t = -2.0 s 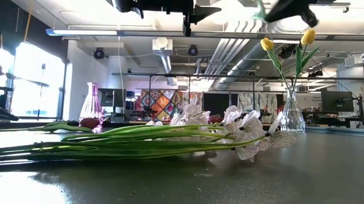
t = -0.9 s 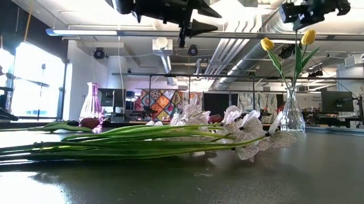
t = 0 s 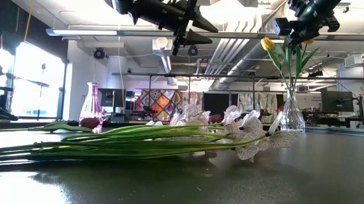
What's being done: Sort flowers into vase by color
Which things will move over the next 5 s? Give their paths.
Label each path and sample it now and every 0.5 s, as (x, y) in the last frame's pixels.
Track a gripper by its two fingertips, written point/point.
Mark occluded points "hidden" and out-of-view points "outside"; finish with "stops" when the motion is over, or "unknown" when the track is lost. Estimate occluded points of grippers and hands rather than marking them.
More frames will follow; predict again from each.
yellow tulip: (290, 61) (301, 67) stops
dark red tulip: (185, 124) (185, 124) (185, 124) (185, 124) (185, 124) (185, 124) (185, 124) (185, 124) (187, 117) (191, 106) (202, 83)
left gripper: (213, 42)/(218, 31) (169, 54)/(176, 49) (127, 86)/(134, 79) (134, 97)/(140, 90) (160, 101)/(168, 95) (178, 110)/(187, 105) (174, 116)/(183, 113) (176, 123)/(184, 120) (181, 119)/(187, 117) (186, 108)/(190, 106) (197, 87)/(199, 85)
right gripper: (286, 46)/(291, 48) (270, 31)/(279, 35) (256, 22)/(262, 30) (252, 18)/(256, 27) (267, 31)/(271, 38) (290, 52)/(294, 57) (302, 66)/(306, 70) (300, 66)/(303, 70) (298, 66)/(302, 70) stops

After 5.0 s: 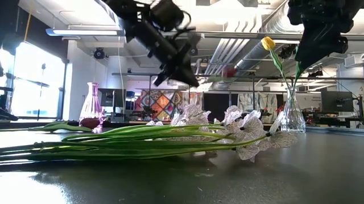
dark red tulip: (202, 83) (178, 41) (140, 23) (128, 32) (115, 41) (108, 48) (104, 56) (106, 53) (113, 66) (115, 70) (115, 70)
left gripper: (197, 87)/(199, 85) (180, 44)/(182, 41) (140, 27)/(141, 24) (127, 33)/(129, 30) (115, 39)/(117, 36) (108, 47)/(110, 43) (104, 54)/(106, 51) (104, 56)/(106, 53) (111, 55)/(106, 52) (110, 48)/(104, 52) (99, 39)/(100, 34)
right gripper: (296, 64)/(300, 69) (291, 55)/(298, 67) (285, 53)/(294, 61) (280, 53)/(289, 63) (275, 54)/(284, 64) (273, 54)/(281, 64) (272, 54)/(280, 64) (272, 54)/(280, 64) (272, 48)/(279, 59) (273, 44)/(279, 56) (273, 44)/(279, 56)

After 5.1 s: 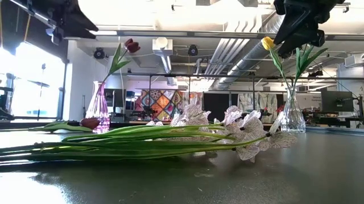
dark red tulip: (51, 127) (51, 127) (51, 127) (51, 127) (50, 127) (71, 112) (106, 59) (110, 23) (96, 20) (102, 28) (99, 44)
left gripper: (96, 37)/(99, 29) (75, 69)/(79, 63) (54, 101)/(59, 96) (32, 129)/(39, 125) (29, 135)/(32, 133) (57, 115)/(60, 113) (104, 60)/(106, 57) (111, 20)/(113, 17) (97, 22)/(99, 20) (103, 27)/(106, 25) (101, 31)/(106, 28)
right gripper: (274, 44)/(279, 56) (274, 45)/(280, 56) (274, 45)/(280, 56) (276, 48)/(281, 57) (283, 57)/(291, 61) (303, 66)/(308, 70) (298, 62)/(302, 69) (293, 60)/(298, 67) (283, 57)/(289, 63) (284, 57)/(290, 63) (290, 55)/(295, 63)

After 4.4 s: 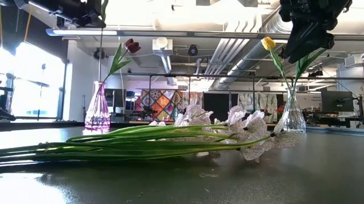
dark red tulip: (102, 25) (100, 41) (97, 57) (96, 66) stops
white flower bunch with thick stem: hidden hidden hidden hidden hidden hidden hidden hidden hidden (345, 173) (326, 163)
left gripper: (104, 27)/(106, 25) (101, 30)/(106, 27) (99, 34)/(107, 29) (98, 36)/(107, 31) outside outside outside outside outside outside outside
right gripper: (283, 57)/(289, 63) (288, 55)/(294, 63) (294, 53)/(299, 63) (297, 52)/(301, 63) outside outside outside outside outside outside outside

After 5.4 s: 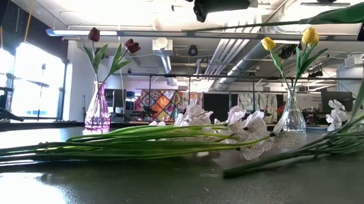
dark red tulip: (304, 20) (285, 13) (268, 8) (263, 12) (271, 22) hidden hidden hidden hidden hidden hidden
white flower bunch with thick stem: (333, 142) (328, 138) (323, 132) (324, 127) (335, 137) stops
left gripper: (249, 7)/(242, 0) (250, 14)/(248, 3) (250, 21)/(252, 7) (247, 24)/(249, 15) (241, 31)/(246, 24) outside outside outside outside outside outside

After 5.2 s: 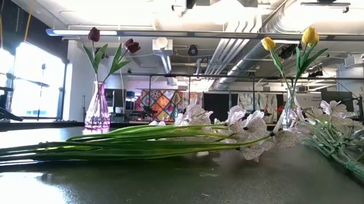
dark red tulip: hidden hidden (176, 10) (150, 14) (119, 20) (109, 26) (110, 28) (108, 35) (106, 45) (100, 57) (101, 60)
left gripper: outside outside outside outside (113, 22)/(115, 19) (109, 27)/(112, 25) (110, 26)/(113, 24) (109, 33)/(112, 31) (107, 43)/(110, 40) (97, 46)/(105, 39) (91, 31)/(101, 27)
right gripper: outside outside outside outside outside outside outside outside outside (256, 0)/(254, 15) (285, 25)/(290, 42)

